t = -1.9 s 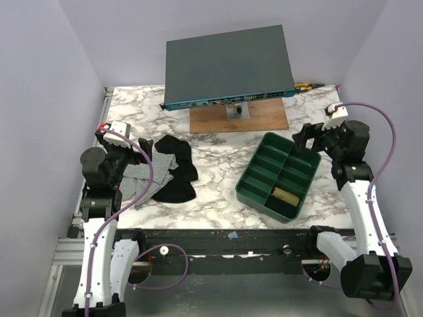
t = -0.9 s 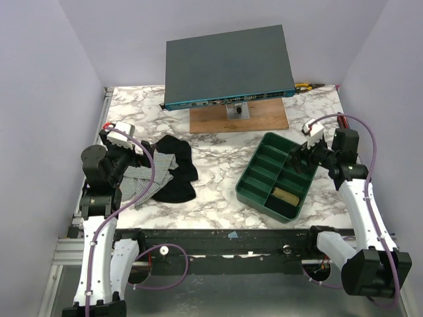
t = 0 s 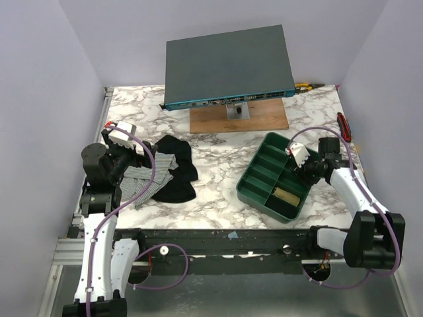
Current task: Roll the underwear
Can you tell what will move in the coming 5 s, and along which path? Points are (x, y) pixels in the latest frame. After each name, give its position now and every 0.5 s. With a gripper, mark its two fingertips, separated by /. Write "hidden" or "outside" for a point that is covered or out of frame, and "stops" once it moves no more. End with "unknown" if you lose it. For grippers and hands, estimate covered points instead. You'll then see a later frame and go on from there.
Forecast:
green divided tray: (279, 177) (295, 172) (310, 167) (315, 164) stops
grey striped underwear: (143, 176) (143, 176) (143, 176) (143, 176) (143, 176) (143, 176) (140, 175) (129, 172) (119, 170) stops
robot's left gripper: (131, 137)/(156, 144) (132, 137)/(157, 145) (132, 137)/(157, 145) (133, 143)/(156, 152) (146, 163)/(162, 177) (146, 174)/(157, 185) (151, 176)/(152, 176) (118, 161)/(118, 161) (132, 153)/(148, 163) (177, 183)/(183, 199) (192, 195)/(193, 199)
robot's right gripper: (300, 181)/(306, 173) (321, 173)/(325, 163) (338, 165)/(341, 154) (326, 142)/(339, 124) (287, 143)/(300, 126) (266, 156)/(275, 141) (263, 160)/(272, 145) (263, 161)/(272, 146) (261, 162)/(270, 147) stops

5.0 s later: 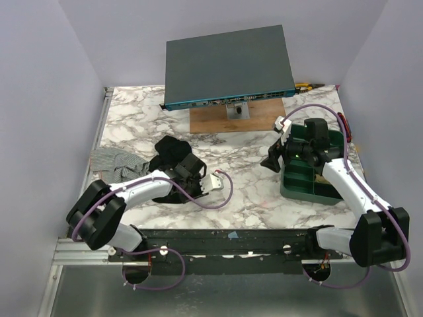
black underwear: (172, 170) (197, 172) (221, 176) (219, 178) (219, 178) (219, 178) (217, 174) (219, 175) (222, 175) stops
robot's left gripper: (192, 195)/(193, 199) (228, 176)/(228, 176) (220, 174)/(225, 192) (175, 171)/(186, 187) (166, 168)/(178, 183) (165, 167)/(177, 182) (167, 168)/(179, 183) (184, 164)/(193, 179) (207, 171)/(213, 185) (211, 175)/(218, 184) (212, 177)/(219, 186)
robot's right gripper: (261, 163)/(270, 148) (264, 159)/(276, 146) (266, 160)/(278, 147) (233, 208)/(233, 189) (231, 219)/(230, 202) (229, 207)/(229, 205) (227, 182)/(227, 182) (241, 173)/(241, 173) (245, 170)/(245, 170) (245, 169)/(245, 169) (248, 166)/(248, 166)

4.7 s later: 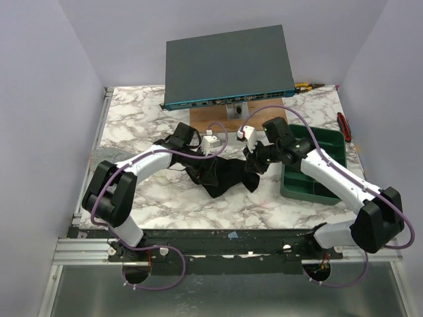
black underwear: (223, 174) (223, 174) (223, 174) (224, 174) (224, 173) (224, 162) (223, 146) (235, 165) (248, 181) (239, 186) (233, 186)
robot's left gripper: (211, 175)/(218, 184) (213, 179)/(218, 186) (215, 183)/(219, 187) (215, 182)/(220, 188) (217, 186)/(218, 187) (206, 149)/(206, 149) (197, 137)/(197, 137) (202, 161)/(202, 162) (212, 184)/(212, 185) (199, 160)/(200, 161) (193, 164)/(198, 169)
robot's right gripper: (246, 168)/(246, 168) (248, 166)/(248, 166) (248, 166)/(248, 166) (249, 163)/(249, 163) (249, 163)/(249, 163) (251, 139)/(251, 139) (254, 124)/(254, 124) (257, 134)/(257, 134) (272, 150)/(272, 150) (254, 153)/(254, 153) (245, 150)/(247, 148)

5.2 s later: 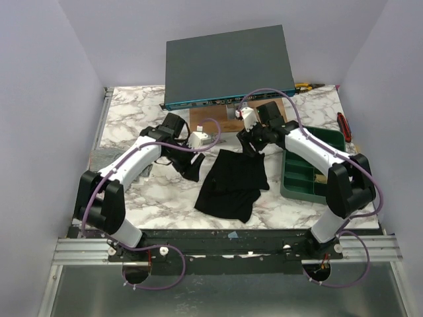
black underwear: (233, 186) (233, 186) (233, 186) (234, 181) (235, 178) stops
robot's left gripper: (192, 171)/(199, 179) (194, 192)/(200, 199) (204, 202)/(204, 203) (210, 184)/(210, 184) (208, 182)/(208, 182) (207, 183)/(208, 183) (203, 184)/(210, 181) (197, 182)/(206, 181) (199, 180)/(206, 196) (208, 183)/(210, 205) (209, 188)/(210, 196)
robot's right gripper: (244, 152)/(253, 142) (249, 181)/(254, 165) (247, 221)/(245, 204) (241, 222)/(241, 207) (240, 212)/(241, 203) (243, 203)/(243, 202) (242, 196)/(242, 196) (244, 191)/(244, 191) (241, 185)/(241, 185) stops

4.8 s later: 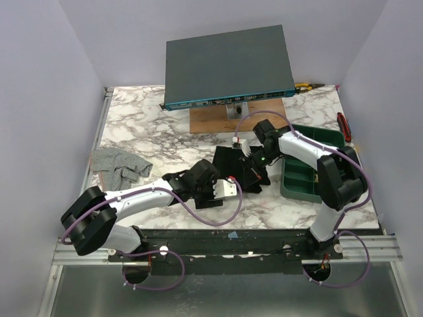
black underwear: (233, 174) (237, 175) (241, 175) (241, 171) (242, 170) (243, 170) (243, 170) (237, 181) (229, 193) stops
robot's left gripper: (209, 185)/(210, 202) (213, 189)/(213, 190) (219, 177)/(219, 177) (229, 170)/(230, 170) (240, 164)/(240, 164) (228, 174)/(229, 174) (227, 176)/(227, 176) (216, 202)/(216, 203) (219, 186)/(219, 186) (216, 179)/(216, 179) (217, 177)/(218, 177)
robot's right gripper: (244, 186)/(244, 186) (246, 185)/(248, 182) (249, 179)/(255, 169) (254, 188)/(259, 176) (247, 192)/(251, 179) (247, 196)/(253, 181) (250, 196)/(252, 191) (249, 199)/(249, 199) (248, 193)/(252, 185) (241, 197)/(244, 184) (233, 210)/(235, 194)

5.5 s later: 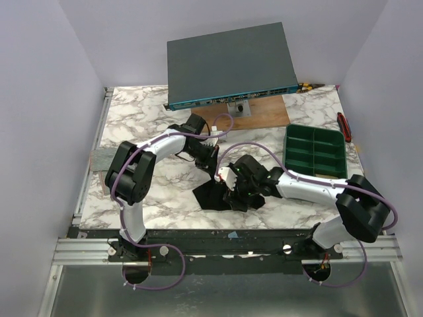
black underwear: (229, 192) (229, 192) (226, 183) (220, 167) (218, 176) (230, 200) (226, 195) (222, 190) stops
robot's left gripper: (218, 176)/(219, 176) (218, 177)/(218, 177) (211, 176)/(212, 176) (203, 151)/(204, 152) (197, 171)/(197, 172) (203, 172)/(203, 172) (197, 168)/(197, 169) (195, 160)/(195, 161) (184, 154)/(198, 164) (173, 151)/(190, 166) (187, 177)/(193, 200)
robot's right gripper: (232, 209)/(236, 195) (232, 199)/(233, 197) (243, 178)/(243, 178) (241, 143)/(241, 143) (247, 157)/(247, 157) (245, 149)/(245, 149) (237, 159)/(237, 159) (234, 147)/(235, 144) (238, 142)/(241, 135) (234, 165)/(238, 156) (222, 166)/(227, 158)

